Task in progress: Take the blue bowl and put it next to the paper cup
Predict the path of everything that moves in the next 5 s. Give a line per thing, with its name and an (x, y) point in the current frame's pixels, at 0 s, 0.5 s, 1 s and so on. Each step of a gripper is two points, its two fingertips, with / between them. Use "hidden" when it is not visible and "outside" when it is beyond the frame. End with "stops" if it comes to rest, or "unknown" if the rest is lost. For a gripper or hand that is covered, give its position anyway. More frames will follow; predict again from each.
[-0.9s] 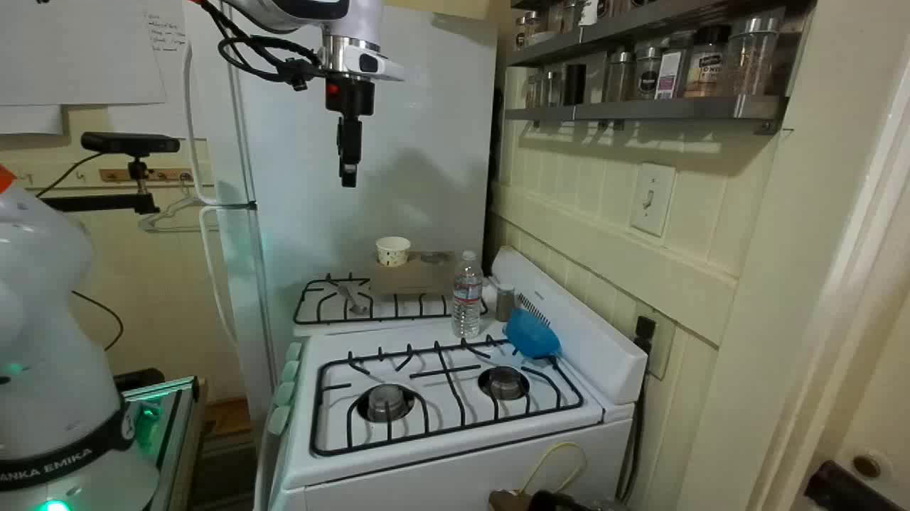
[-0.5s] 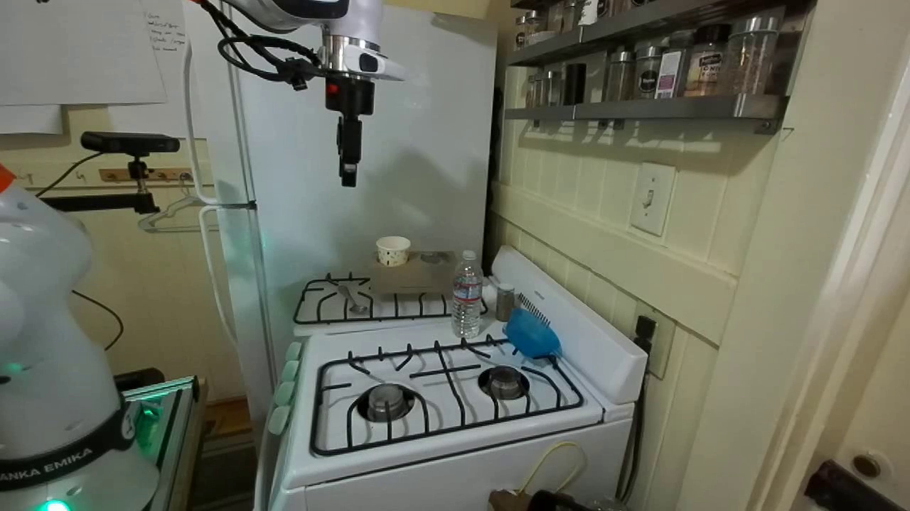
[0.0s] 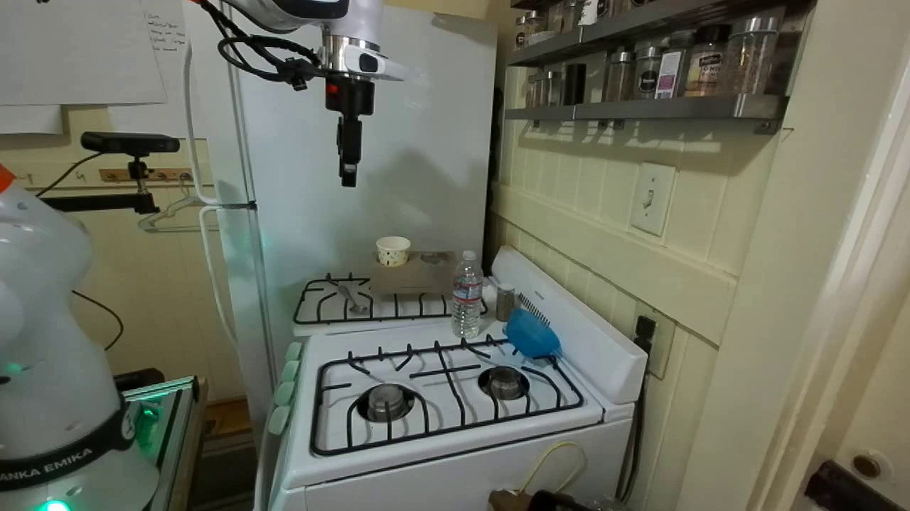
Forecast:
blue bowl: (532, 335) (532, 335) (532, 335) (532, 335) (532, 335) (532, 335) (532, 335) (532, 334) (535, 320) (518, 300) (479, 273)
gripper: (350, 188)/(346, 180) (375, 193)/(371, 186) (459, 255)/(464, 234) (492, 279)/(500, 255) (498, 280)/(507, 255) (511, 334)/(522, 307) (531, 346)/(538, 320) (523, 348)/(528, 333) (532, 336)/(533, 335) (526, 299)/(526, 299) (488, 274)/(488, 273)

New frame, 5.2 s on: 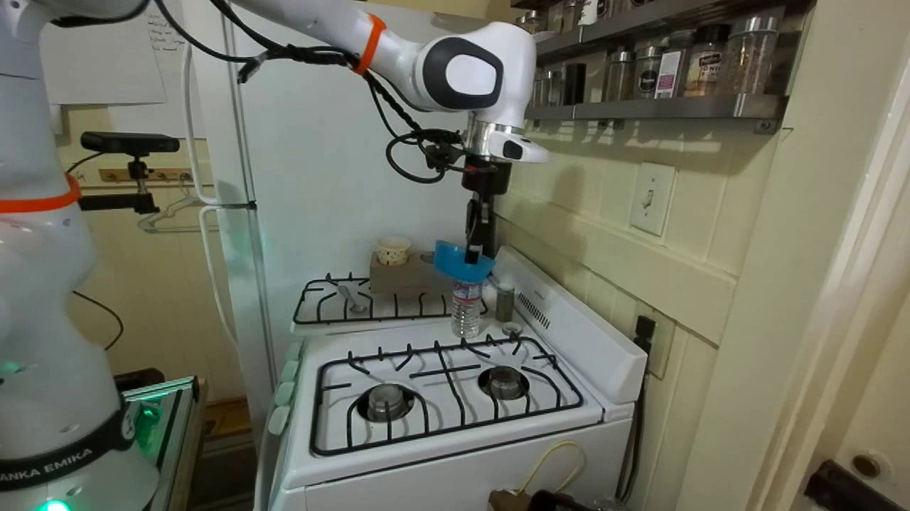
blue bowl: (464, 263) (428, 231) (429, 224) (440, 230) (442, 237) (438, 248) stops
gripper: (469, 263)/(469, 263) (438, 223)/(437, 223) (440, 221)/(440, 220) (457, 230)/(456, 229) (463, 236)/(462, 236) (459, 249)/(458, 248) (457, 248)/(456, 248) (458, 248)/(457, 248) (459, 248)/(458, 247) (462, 250)/(450, 245) (472, 234)/(442, 225)

